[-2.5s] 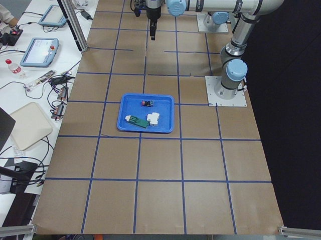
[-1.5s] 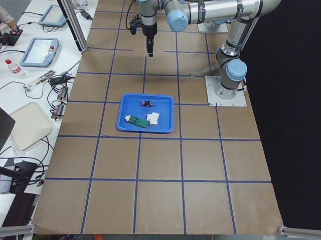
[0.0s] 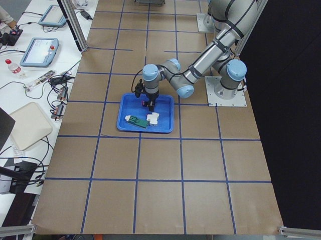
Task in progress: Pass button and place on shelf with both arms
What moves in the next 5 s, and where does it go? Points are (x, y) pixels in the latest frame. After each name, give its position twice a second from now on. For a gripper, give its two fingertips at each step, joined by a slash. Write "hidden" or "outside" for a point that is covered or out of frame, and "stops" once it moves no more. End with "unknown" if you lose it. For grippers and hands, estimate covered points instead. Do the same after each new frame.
red and black push button: (147, 104) (147, 104) (147, 103) (143, 94) (139, 85) (139, 69) (145, 40) (151, 22) (157, 19) (160, 17) (160, 17)
robot's left gripper: (153, 112)/(155, 101) (153, 112)/(154, 102) (153, 111)/(154, 102) (153, 109)/(153, 104) (147, 102)/(148, 97) (142, 73)/(143, 68) (149, 39)/(149, 35) (159, 29)/(160, 25) (164, 25)/(164, 22) stops
robot's right gripper: (168, 1)/outside (168, 1)/outside (168, 1)/outside (168, 1)/outside (168, 1)/outside (167, 0)/outside outside outside outside outside outside

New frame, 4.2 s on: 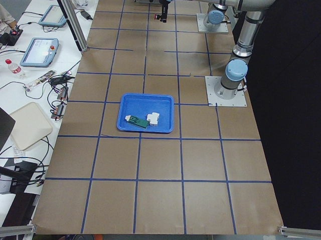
robot's right gripper: outside outside outside outside outside outside outside (154, 1)/outside (154, 1)/outside (154, 0)/outside outside

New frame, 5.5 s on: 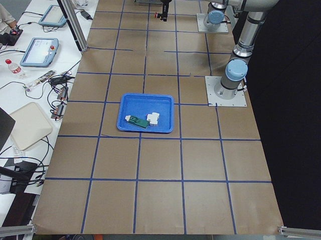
robot's right gripper: outside outside outside outside (149, 0)/outside (146, 6)/(151, 1) (145, 13)/(149, 7) (149, 17)/(153, 12) (151, 20)/(155, 15) stops

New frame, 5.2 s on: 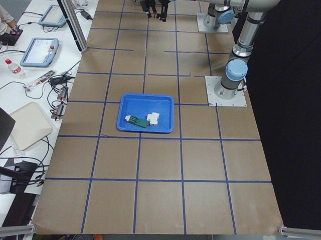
red and black push button: (159, 16) (159, 16) (158, 16) (157, 16) (157, 16) (156, 16) (156, 16) (155, 15) (153, 14) (152, 13) hidden
robot's left gripper: (164, 24)/(165, 21) (164, 24)/(165, 21) (164, 24)/(165, 21) (164, 24)/(165, 21) (164, 24)/(165, 21) (164, 25)/(165, 21) (164, 25)/(165, 20) (164, 26)/(165, 17) (165, 26)/(166, 17) (169, 25)/(170, 16) (166, 26)/(167, 17)
robot's right gripper: (151, 21)/(156, 17) (152, 22)/(157, 18) (153, 23)/(157, 20) (154, 23)/(157, 20) (154, 23)/(157, 20) (155, 23)/(157, 22) (155, 23)/(157, 22) (155, 23)/(157, 22) (153, 22)/(155, 20) (144, 17)/(147, 15) (136, 3)/(137, 2)

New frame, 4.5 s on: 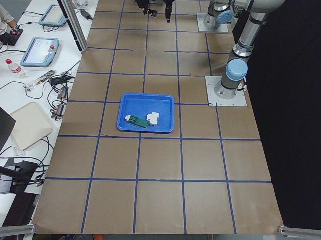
robot's left gripper: (169, 25)/(170, 16) (166, 26)/(167, 17) (165, 26)/(166, 15) (167, 23)/(167, 11) (168, 21)/(167, 8) (167, 19)/(166, 6) (161, 28)/(161, 16) (157, 36)/(158, 25) (153, 42)/(154, 32) (153, 40)/(154, 29) (154, 39)/(156, 29)
robot's right gripper: (144, 17)/(146, 15) (136, 3)/(137, 1) outside outside outside outside outside outside outside outside outside

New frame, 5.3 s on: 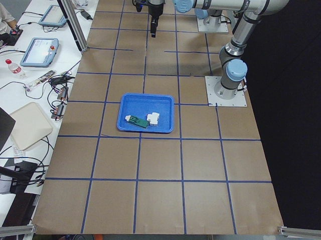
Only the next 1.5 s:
robot's right gripper: outside outside outside (163, 4)/outside

